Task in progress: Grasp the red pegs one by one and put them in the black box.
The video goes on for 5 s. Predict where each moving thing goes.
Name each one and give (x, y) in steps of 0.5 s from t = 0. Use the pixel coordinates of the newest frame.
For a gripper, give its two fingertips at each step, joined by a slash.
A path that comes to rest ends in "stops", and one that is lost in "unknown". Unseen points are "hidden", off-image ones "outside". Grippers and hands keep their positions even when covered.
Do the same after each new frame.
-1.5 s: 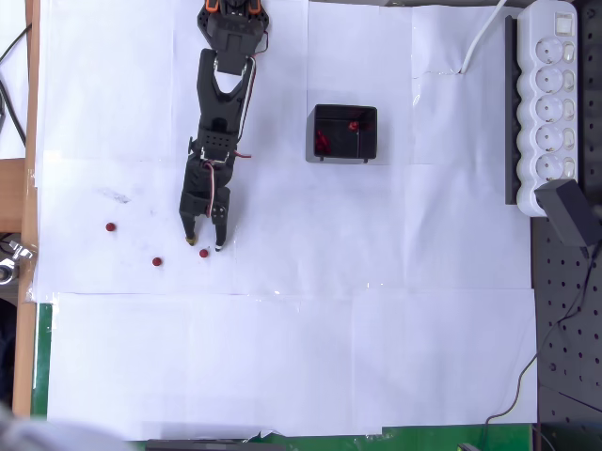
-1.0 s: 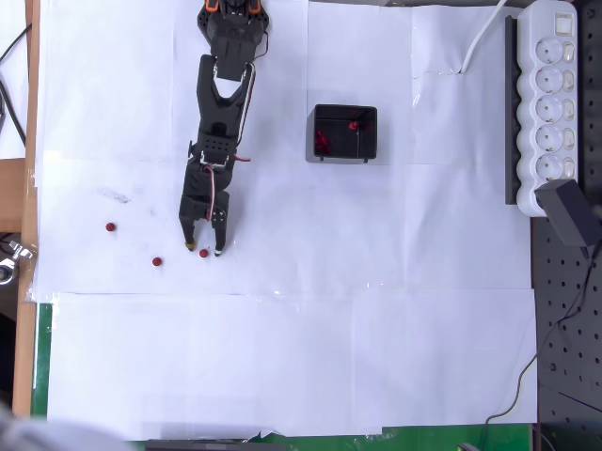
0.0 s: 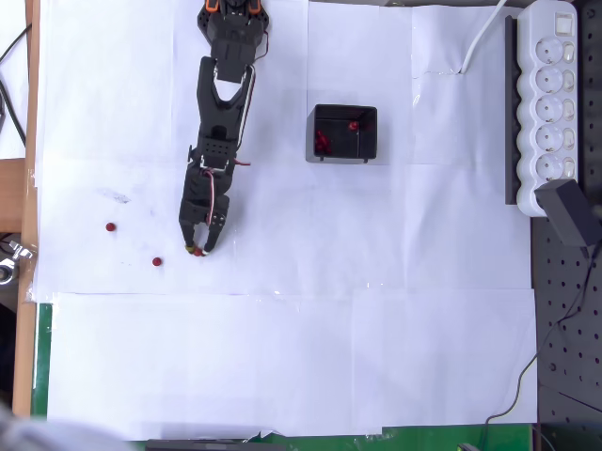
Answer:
red peg: (198, 252) (271, 195) (344, 138) (355, 133) (339, 147) (336, 139) stops
black robot gripper: (191, 251)/(204, 254) (263, 194)/(278, 196) (336, 136)/(353, 139) (347, 132)/(362, 133) (339, 139)/(373, 141) (241, 180)/(276, 186) (191, 199)/(224, 209) (165, 221)/(196, 233) (155, 237)/(186, 249) (149, 251)/(179, 263) (148, 252)/(173, 262)

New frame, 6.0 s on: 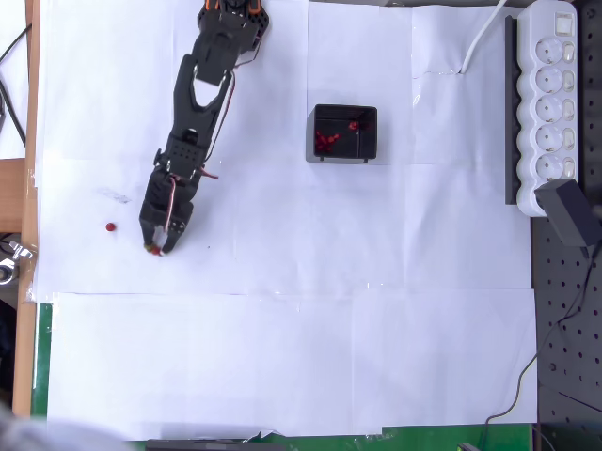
red peg: (155, 250) (255, 188) (355, 127) hidden hidden (330, 133) stops
black robot gripper: (149, 248)/(162, 253) (247, 187)/(262, 189) (346, 125)/(362, 126) (328, 138)/(358, 140) (314, 154)/(346, 156) (213, 180)/(244, 188) (149, 195)/(176, 209) (124, 206)/(149, 221) (105, 217)/(129, 232) (97, 222)/(119, 237) (96, 223)/(118, 238)

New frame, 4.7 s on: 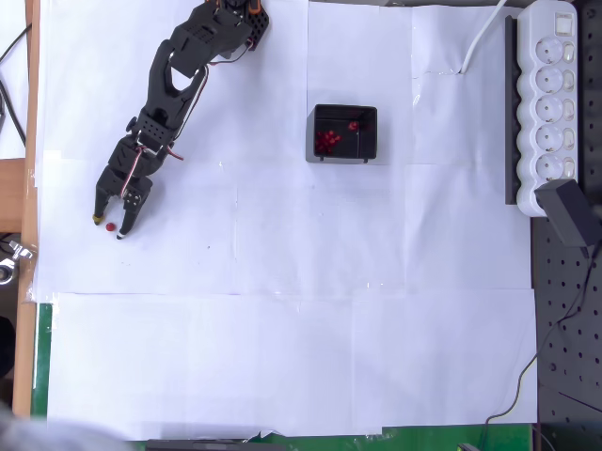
red peg: (110, 226) (110, 226) (110, 226) (110, 226) (109, 225) hidden (304, 147) (349, 130) hidden (336, 133) (336, 133)
black robot gripper: (97, 223)/(119, 238) (96, 224)/(118, 239) (97, 224)/(119, 239) (100, 225)/(119, 239) (110, 220)/(123, 229) (164, 199)/(178, 204) (296, 146)/(312, 148) (340, 130)/(357, 130) (325, 138)/(357, 141) (243, 135)/(274, 140) (225, 128)/(234, 129)

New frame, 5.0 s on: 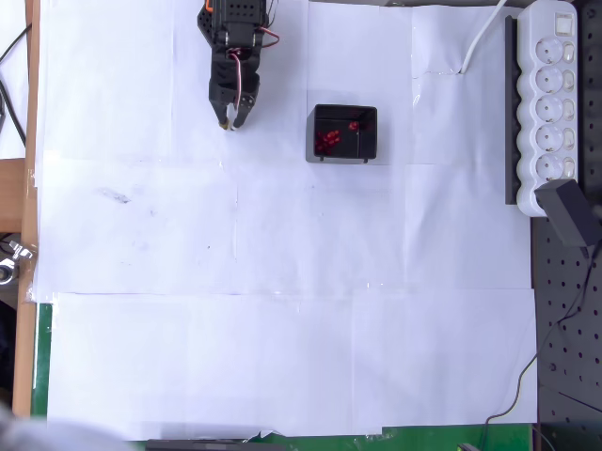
black robot gripper: (225, 128)/(234, 129) (230, 114)/(240, 115) (230, 106)/(238, 107) stops

